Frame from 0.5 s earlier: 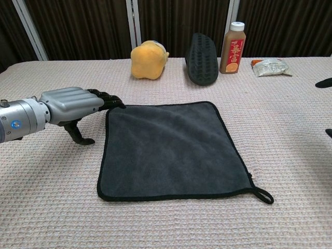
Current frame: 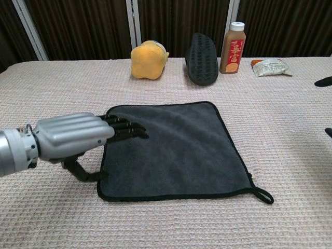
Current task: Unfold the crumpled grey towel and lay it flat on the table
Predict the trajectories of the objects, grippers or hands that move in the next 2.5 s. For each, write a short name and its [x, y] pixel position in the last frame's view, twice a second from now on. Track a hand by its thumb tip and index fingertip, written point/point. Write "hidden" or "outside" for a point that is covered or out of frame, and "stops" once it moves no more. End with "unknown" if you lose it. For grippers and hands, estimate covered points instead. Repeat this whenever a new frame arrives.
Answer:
left robot hand: [107, 175]/[148, 137] [72, 199]/[120, 165] [70, 219]/[119, 186] [51, 225]/[103, 191] [44, 219]/[100, 154] outside

